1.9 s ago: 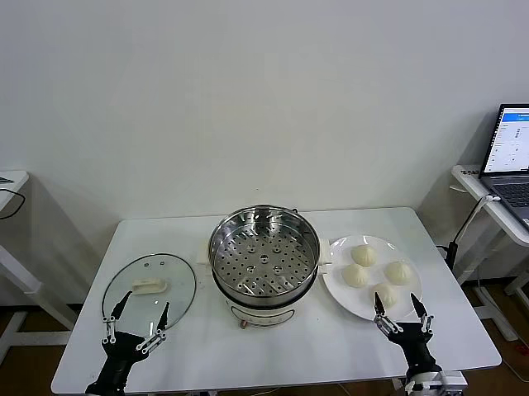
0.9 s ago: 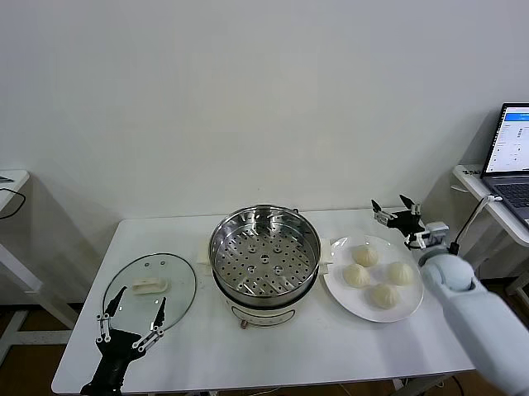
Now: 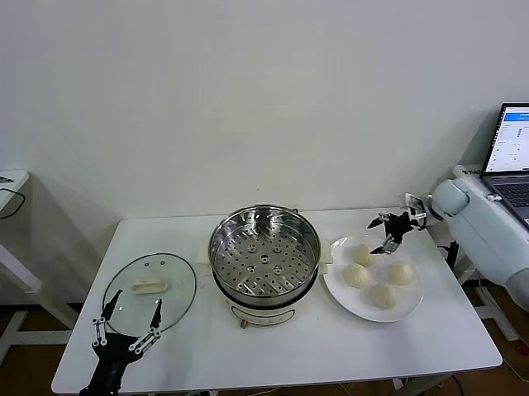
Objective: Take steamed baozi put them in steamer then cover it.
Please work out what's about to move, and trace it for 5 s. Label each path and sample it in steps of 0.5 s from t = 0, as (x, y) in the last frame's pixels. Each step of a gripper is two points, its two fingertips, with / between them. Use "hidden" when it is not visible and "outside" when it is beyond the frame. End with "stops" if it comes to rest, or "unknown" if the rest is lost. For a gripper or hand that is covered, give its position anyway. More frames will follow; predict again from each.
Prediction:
white baozi: (365, 255) (365, 255) (365, 255) (364, 244) (346, 221) (305, 204) (275, 222) (263, 233) stops
robot's right gripper: (375, 232)/(378, 257) (371, 241)/(378, 265) (367, 245)/(375, 268) (365, 243)/(373, 263) (339, 201)/(356, 220) (286, 200)/(311, 210) (263, 225)/(288, 230) (254, 234)/(279, 238) (254, 228)/(284, 233) (314, 202)/(335, 226) (365, 237)/(377, 263)

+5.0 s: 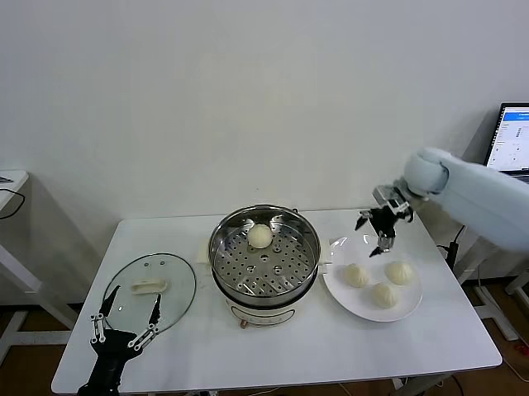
white baozi: (356, 276) (356, 276) (356, 276) (356, 276) (353, 256) (314, 221) (269, 232) (244, 251) (239, 261) stops
robot's right gripper: (365, 237)/(377, 263) (367, 256)/(376, 283) (359, 262)/(367, 288) (357, 265)/(364, 288) (354, 248)/(362, 267) (308, 207)/(321, 227) (261, 227)/(274, 247) (242, 245)/(254, 265) (236, 249)/(251, 274) (276, 226)/(293, 252) (371, 236)/(388, 263)

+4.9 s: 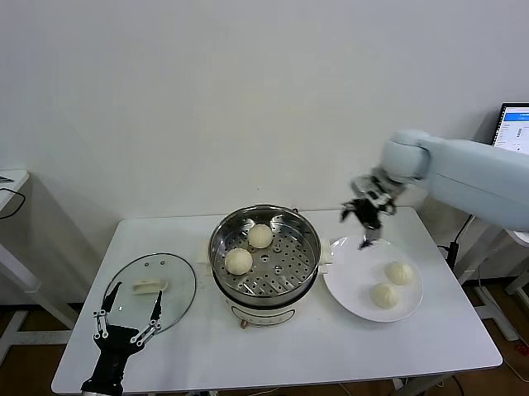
white baozi: (384, 295) (384, 295) (384, 295) (384, 294) (369, 278) (329, 242) (310, 246) (295, 260) (281, 274) (276, 277) (276, 277)
robot's left gripper: (118, 285)/(161, 293) (115, 287)/(158, 296) (112, 288)/(155, 296) (109, 288)/(152, 296) (107, 286)/(151, 295) (111, 282)/(155, 290) stops
robot's right gripper: (359, 228)/(375, 255) (388, 266)/(405, 294) (386, 279)/(401, 306) (385, 285)/(397, 308) (377, 270)/(389, 291) (322, 227)/(344, 242) (282, 246)/(309, 249) (268, 265)/(294, 260) (270, 279)/(295, 271) (264, 281)/(295, 271) (281, 244)/(314, 246)

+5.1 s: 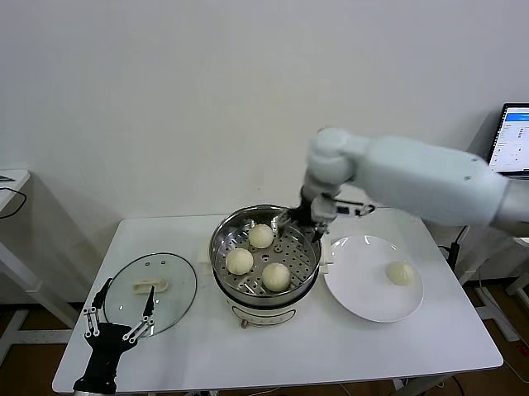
white baozi: (400, 273) (400, 273) (400, 273) (400, 273) (399, 272) (391, 259) (360, 235) (308, 219) (293, 235) (292, 243) (292, 246)
robot's left gripper: (108, 281)/(153, 289) (106, 280)/(151, 289) (102, 281)/(147, 289) (99, 283)/(144, 290) (95, 283)/(142, 290) (94, 282)/(140, 289) (97, 278)/(143, 286) (96, 279)/(143, 287) (97, 279)/(143, 287) (95, 279)/(141, 287) (92, 278)/(139, 285)
robot's right gripper: (291, 231)/(323, 240) (369, 213)/(387, 238) (402, 246)/(415, 272) (404, 257)/(415, 283) (398, 260)/(408, 282) (394, 255)/(402, 273) (359, 210)/(370, 229) (307, 212)/(320, 230) (292, 227)/(305, 245) (293, 235)/(306, 252) (290, 235)/(305, 257)

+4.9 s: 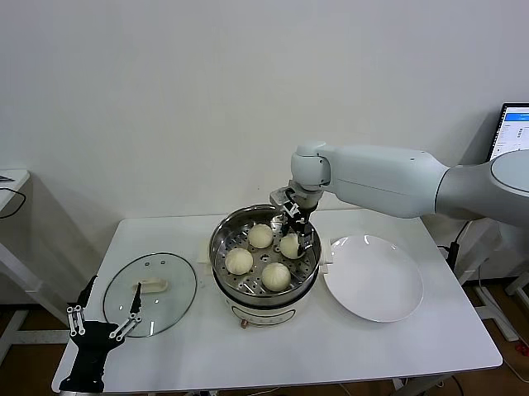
robot's left gripper: (93, 279)/(140, 286) (91, 277)/(138, 284) (90, 264)/(138, 273) (95, 238)/(140, 251) (122, 252)/(151, 270) (134, 274)/(149, 293) (138, 275)/(150, 293) (138, 269)/(150, 287) (139, 264)/(152, 282) (141, 263)/(152, 279) (145, 270)/(150, 276)
robot's right gripper: (290, 235)/(305, 255) (288, 232)/(306, 256) (273, 187)/(280, 220) (318, 139)/(295, 165) (377, 190)/(344, 198) (403, 220)/(369, 222) (413, 232)/(378, 232) (415, 237)/(380, 236) (415, 239)/(380, 238) (413, 242)/(379, 241) (412, 243)/(377, 243)

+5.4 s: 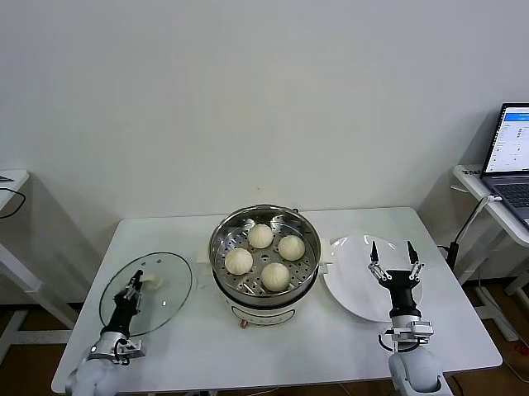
glass lid with white handle: (145, 294) (136, 251) (126, 209) (201, 214) (251, 233) (259, 239) (266, 245) (266, 247) stops
robot's left gripper: (143, 271)/(145, 273) (102, 239)/(104, 241) (104, 185)/(108, 188) (177, 181)/(180, 184) (236, 199)/(238, 203) (259, 207)/(260, 210) (264, 212)/(264, 215) (266, 215)/(266, 218) (267, 217)/(267, 221) stops
robot's right gripper: (412, 245)/(378, 244) (413, 248)/(378, 248) (412, 251)/(378, 251) (410, 254)/(377, 254) (409, 257)/(376, 257) (409, 261)/(377, 261) stops

